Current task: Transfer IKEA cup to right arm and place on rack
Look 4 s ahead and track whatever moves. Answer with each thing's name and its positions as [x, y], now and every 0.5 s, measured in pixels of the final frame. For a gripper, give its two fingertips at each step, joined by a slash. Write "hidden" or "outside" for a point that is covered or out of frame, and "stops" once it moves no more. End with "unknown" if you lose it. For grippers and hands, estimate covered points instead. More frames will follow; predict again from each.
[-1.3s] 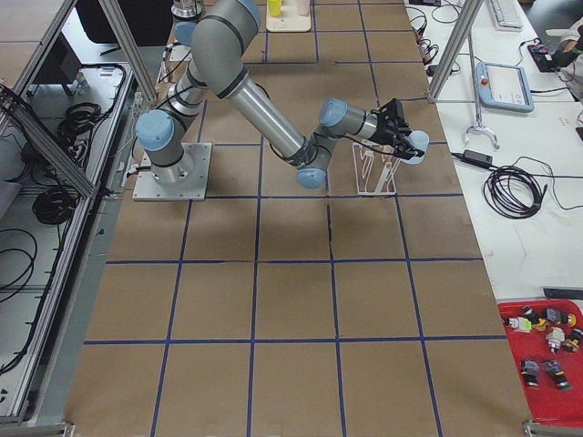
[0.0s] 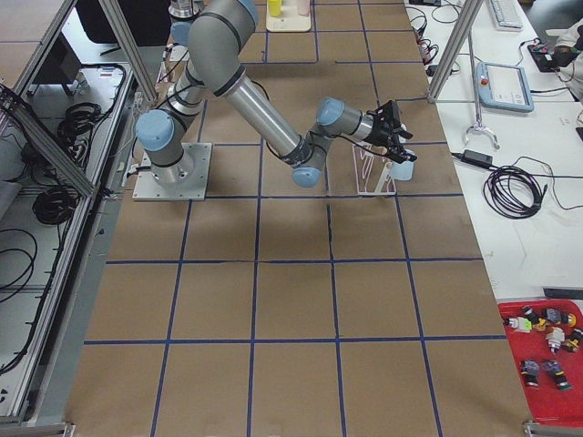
robot's right gripper: [413, 138]/[416, 159] [416, 124]/[420, 145] [392, 106]/[394, 129] [351, 87]/[352, 110] [319, 64]/[322, 85] [309, 54]/[310, 72] stops

